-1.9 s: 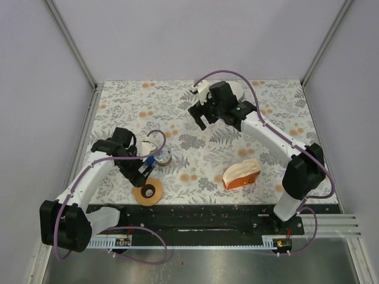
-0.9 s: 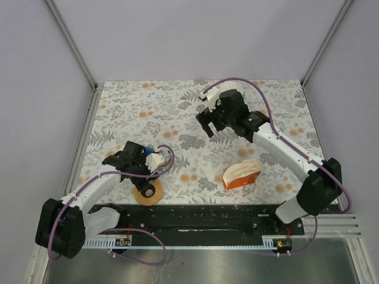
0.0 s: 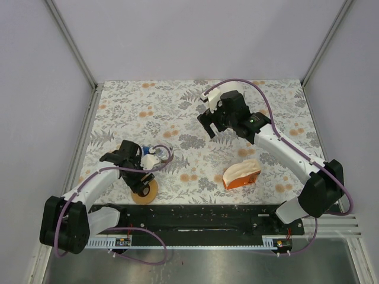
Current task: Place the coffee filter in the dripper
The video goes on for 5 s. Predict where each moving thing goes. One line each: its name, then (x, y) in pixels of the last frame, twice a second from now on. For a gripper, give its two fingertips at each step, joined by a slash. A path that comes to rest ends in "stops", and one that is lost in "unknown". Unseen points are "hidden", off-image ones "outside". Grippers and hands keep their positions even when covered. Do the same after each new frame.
wooden ring holder: (144, 191) (144, 191) (139, 188) (147, 172) (157, 153) (163, 145) stops
robot's left gripper: (133, 178)/(141, 190) (138, 182)/(142, 186) (133, 178)/(138, 184) (126, 160)/(131, 167) (148, 133)/(153, 140) (157, 134)/(161, 141) (159, 136)/(164, 142) (158, 133)/(166, 145) (140, 112)/(156, 120) (125, 138)/(142, 131) (135, 148)/(149, 141)
robot's right gripper: (205, 128)/(220, 114) (205, 128)/(220, 114) (206, 128)/(220, 114) (206, 129)/(220, 114) (208, 129)/(223, 115) (211, 131)/(226, 117) (212, 132)/(227, 118) stops

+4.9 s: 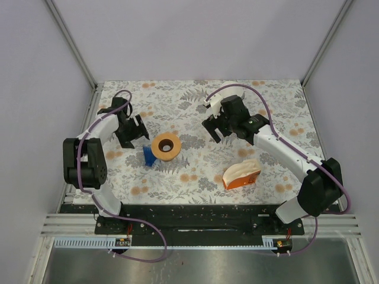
blue cone dripper: (150, 156) (151, 155) (154, 149) (158, 139) (163, 129) (165, 129) (165, 134) (164, 138) stops
robot's left gripper: (135, 147)/(149, 139) (142, 154)/(149, 150) (140, 146)/(140, 146) (125, 106)/(125, 106) (158, 113)/(158, 113) (162, 125)/(162, 125) (161, 128)/(161, 128) (161, 132)/(161, 132) (161, 133)/(161, 133) (161, 133)/(161, 133) (155, 133)/(163, 136)
robot's right gripper: (213, 134)/(228, 120) (213, 135)/(227, 121) (213, 135)/(228, 121) (203, 123)/(219, 112) (169, 111)/(183, 105) (171, 123)/(175, 122) (171, 129)/(172, 128) (171, 131)/(171, 131) (170, 133)/(171, 132) (170, 133)/(171, 132) (168, 137)/(172, 134)

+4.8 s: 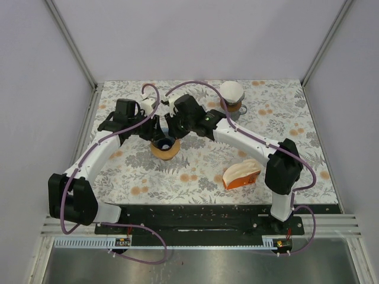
white paper coffee filter: (240, 169) (240, 169) (240, 169) (240, 169) (240, 169) (240, 169) (240, 169) (240, 169) (240, 169) (240, 168) (237, 157)
robot's left gripper: (160, 134)/(165, 136) (153, 129)/(164, 133) (152, 112)/(164, 119) (204, 122)/(210, 132) (237, 155)/(238, 160) (241, 161)/(241, 165) (242, 161)/(242, 164) (242, 164)/(242, 166) (241, 164)/(241, 164) (241, 162)/(241, 162) (235, 148)/(235, 148)
robot's right gripper: (169, 135)/(171, 133) (163, 136)/(173, 128) (194, 110)/(209, 102) (259, 102)/(278, 103) (266, 105)/(285, 108) (266, 107)/(284, 110) (264, 107)/(282, 109) (263, 107)/(281, 109) (261, 107)/(280, 109) (261, 107)/(279, 109) (258, 108)/(275, 109)

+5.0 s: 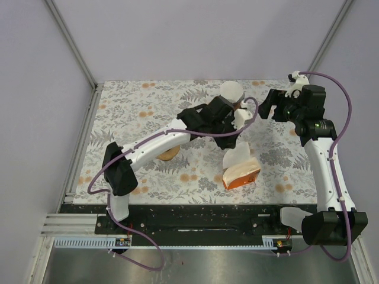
white paper coffee filter: (236, 156) (209, 122) (194, 114) (193, 107) (192, 100) (174, 116) (171, 128) (166, 131) (162, 134) stops
robot's left gripper: (234, 147)/(234, 147) (206, 114)/(206, 114) (190, 104)/(190, 104) (188, 104)/(188, 104) (168, 103)/(178, 107) (134, 100)/(152, 105) (143, 118)/(159, 120) (147, 121)/(161, 121) (154, 127)/(155, 127) (149, 129)/(149, 129) (151, 133)/(151, 133)
robot's right gripper: (257, 108)/(274, 110) (226, 110)/(240, 106) (192, 114)/(207, 108) (197, 110)/(201, 109) (193, 96)/(193, 96) (175, 116)/(175, 116) (173, 130)/(173, 130) (170, 134)/(170, 134) (169, 133)/(169, 133) (166, 130)/(166, 130) (162, 124)/(169, 117)

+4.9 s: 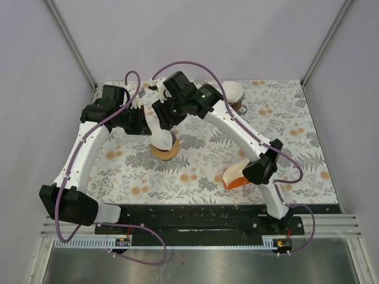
robot's left gripper: (151, 133)/(151, 133) (152, 133)/(152, 133) (145, 133)/(151, 133) (131, 126)/(143, 123) (130, 132)/(140, 128) (134, 134)/(143, 130) (132, 132)/(141, 128) (132, 133)/(141, 129) (133, 133)/(142, 129) stops
robot's right gripper: (161, 127)/(169, 121) (157, 129)/(157, 129) (160, 139)/(160, 139) (163, 144)/(163, 144) (162, 148)/(162, 148) (164, 150)/(164, 150) (163, 148)/(163, 148) (160, 146)/(160, 145) (158, 142)/(159, 140) (157, 143)/(160, 137) (156, 137)/(161, 128)

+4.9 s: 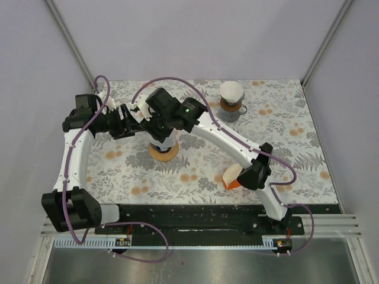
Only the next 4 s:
robot's left gripper: (135, 133)/(144, 129) (140, 131)/(150, 129) (142, 136)/(149, 135) (144, 140)/(151, 139) (141, 135)/(152, 134) (136, 126)/(149, 126) (107, 117)/(124, 114) (99, 130)/(119, 126) (105, 135)/(123, 129)
robot's right gripper: (155, 138)/(160, 130) (163, 124)/(173, 114) (167, 134)/(174, 127) (166, 138)/(174, 131) (165, 136)/(173, 128) (166, 128)/(176, 117) (223, 103)/(242, 97) (274, 113)/(294, 119) (274, 121)/(293, 127)

